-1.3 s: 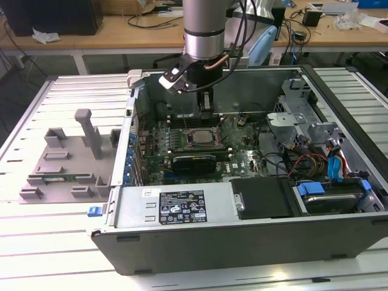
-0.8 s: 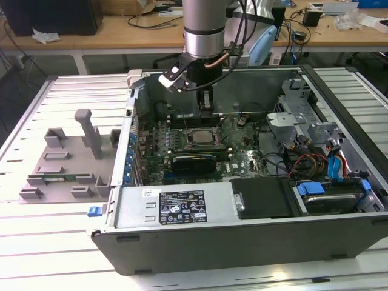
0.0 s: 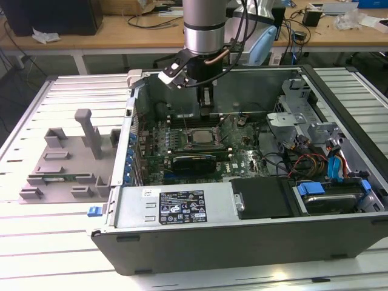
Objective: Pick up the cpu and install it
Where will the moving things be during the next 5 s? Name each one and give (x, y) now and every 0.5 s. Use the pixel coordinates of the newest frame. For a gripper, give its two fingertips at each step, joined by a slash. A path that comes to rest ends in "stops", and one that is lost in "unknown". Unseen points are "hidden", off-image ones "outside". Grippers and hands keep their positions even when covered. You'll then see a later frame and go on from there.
gripper: (204, 123)/(204, 123) (204, 122)/(204, 122) (208, 122)/(208, 122) (213, 122)/(213, 122) (213, 118)/(213, 118) (214, 117)/(214, 117) (227, 116)/(227, 116) (237, 116)/(237, 116) (242, 119)/(242, 119) (242, 122)/(242, 122) (241, 125)/(241, 125)

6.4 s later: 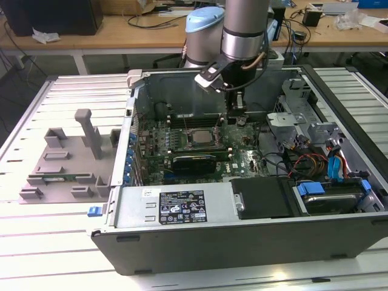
metal CPU socket load plate: (219, 127) (210, 131) (202, 135) stops
gripper: (229, 126)/(229, 125) (220, 126)/(220, 126) (215, 126)/(215, 126) (214, 126)/(214, 126) (210, 130)/(210, 130) (207, 133)/(207, 133) stops

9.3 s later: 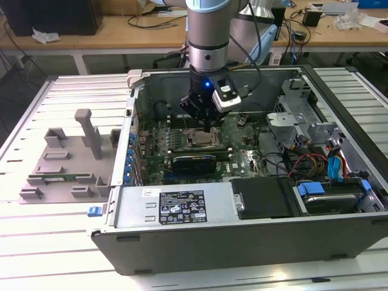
gripper: (206, 133)/(206, 133) (206, 133)/(206, 133) (204, 134)/(204, 134) (200, 136)/(200, 136) (200, 136)/(199, 136) (196, 137)/(196, 137) (193, 139)/(193, 139) (191, 140)/(190, 140) stops

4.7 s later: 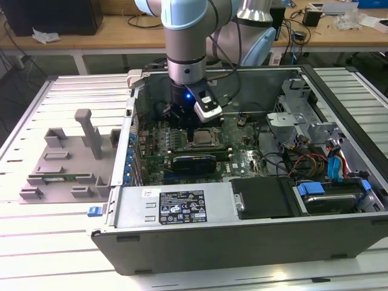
gripper: (190, 141)/(190, 141) (191, 141)/(191, 141) (193, 140)/(193, 140) (193, 140)/(193, 140) (193, 137)/(193, 137) (194, 134)/(193, 134) (199, 134)/(199, 134) (202, 133)/(202, 133) (202, 130)/(202, 130) stops

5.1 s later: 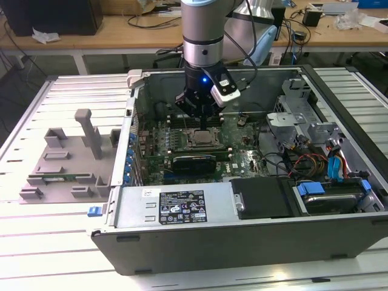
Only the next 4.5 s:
gripper: (202, 130)/(202, 130) (203, 129)/(202, 129) (202, 128)/(202, 128) (194, 128)/(194, 128) (184, 129)/(184, 129) (177, 128)/(177, 128) (175, 121)/(175, 121) (175, 118)/(175, 118) (177, 118)/(176, 118) (183, 117)/(183, 117)

